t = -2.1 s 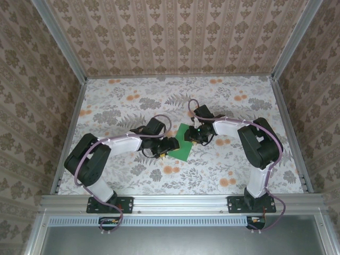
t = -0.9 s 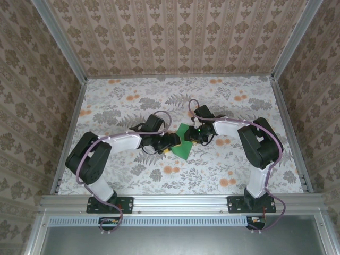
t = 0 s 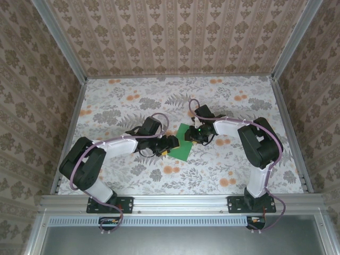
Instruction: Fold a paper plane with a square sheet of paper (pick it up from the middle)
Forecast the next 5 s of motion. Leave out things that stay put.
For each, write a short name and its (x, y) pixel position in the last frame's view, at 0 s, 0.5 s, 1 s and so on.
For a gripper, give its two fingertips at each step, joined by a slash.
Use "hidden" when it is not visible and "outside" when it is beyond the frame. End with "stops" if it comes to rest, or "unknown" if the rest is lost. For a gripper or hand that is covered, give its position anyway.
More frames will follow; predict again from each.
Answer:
green folded paper: (182, 142) (182, 142) (182, 141) (181, 140) (179, 139) stops
robot's left gripper: (169, 151)/(178, 146) (166, 154)/(177, 149) (169, 151)/(178, 147) (173, 146)/(178, 143) (174, 145)/(176, 143) (172, 145)/(173, 145) (170, 147)/(173, 145) (174, 145)/(176, 143) (173, 146)/(175, 145) (171, 148)/(174, 146) (174, 144)/(178, 141)
robot's right gripper: (186, 140)/(190, 141) (186, 140)/(190, 141) (186, 140)/(190, 141) (186, 140)/(190, 142) (179, 136)/(183, 137) (180, 141)/(183, 142) (179, 147)/(182, 147) (181, 147)/(183, 147) (179, 144)/(181, 145) (175, 141)/(176, 142) (178, 139)/(181, 140)

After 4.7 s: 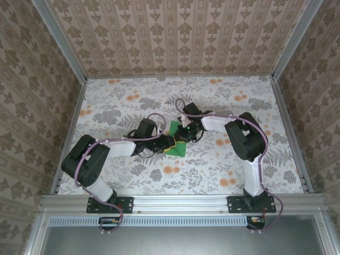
robot's left gripper: (172, 147)/(175, 144) (174, 144)/(180, 140) (175, 143)/(178, 141) (174, 143)/(177, 141) (175, 142)/(177, 141) (179, 140)/(181, 138) (179, 140)/(182, 139) (180, 142)/(182, 140) stops
robot's right gripper: (175, 141)/(176, 142) (184, 134)/(189, 135) (179, 138)/(184, 140) (178, 140)/(181, 141) (183, 139)/(183, 139) stops

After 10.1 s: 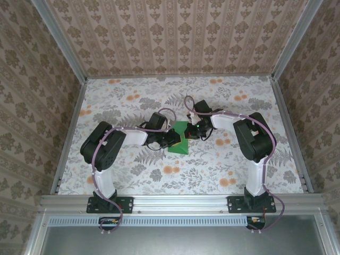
robot's right gripper: (185, 138)/(185, 138) (185, 138)/(185, 138) (185, 132)/(188, 133) (186, 142)/(189, 142) (183, 147)/(184, 147) (183, 151)/(184, 151) (185, 154)/(186, 154) (182, 155)/(183, 155) (184, 155)/(185, 155) stops

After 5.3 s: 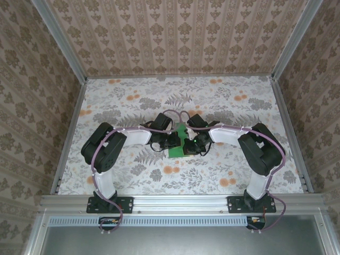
robot's left gripper: (179, 145)/(179, 145) (179, 145)/(179, 145) (179, 145)/(179, 145) (179, 143)/(180, 143) (182, 146)/(182, 146) (181, 147)/(181, 147) (169, 140)/(169, 140) (171, 137)/(171, 137) (176, 144)/(176, 144) stops

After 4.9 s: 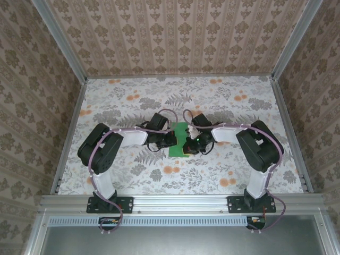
green folded paper: (179, 140) (179, 140) (180, 140) (180, 139) (180, 138) (180, 138) (179, 138) (173, 137) (158, 135) (148, 135) (158, 139)
robot's left gripper: (175, 144)/(175, 144) (175, 144)/(175, 144) (173, 133)/(181, 130) (160, 140)/(174, 134) (169, 139)/(179, 134) (174, 139)/(180, 136) (179, 137)/(179, 137) (171, 128)/(172, 128) (144, 118)/(144, 119) (156, 132)/(157, 132) (170, 138)/(178, 141)
robot's right gripper: (183, 154)/(183, 154) (192, 158)/(192, 158) (187, 135)/(191, 137) (181, 137)/(186, 139) (184, 136)/(185, 137) (187, 136)/(187, 136) (187, 135)/(191, 136) (196, 122)/(207, 125) (202, 121)/(215, 124) (204, 123)/(217, 126) (205, 123)/(218, 127)

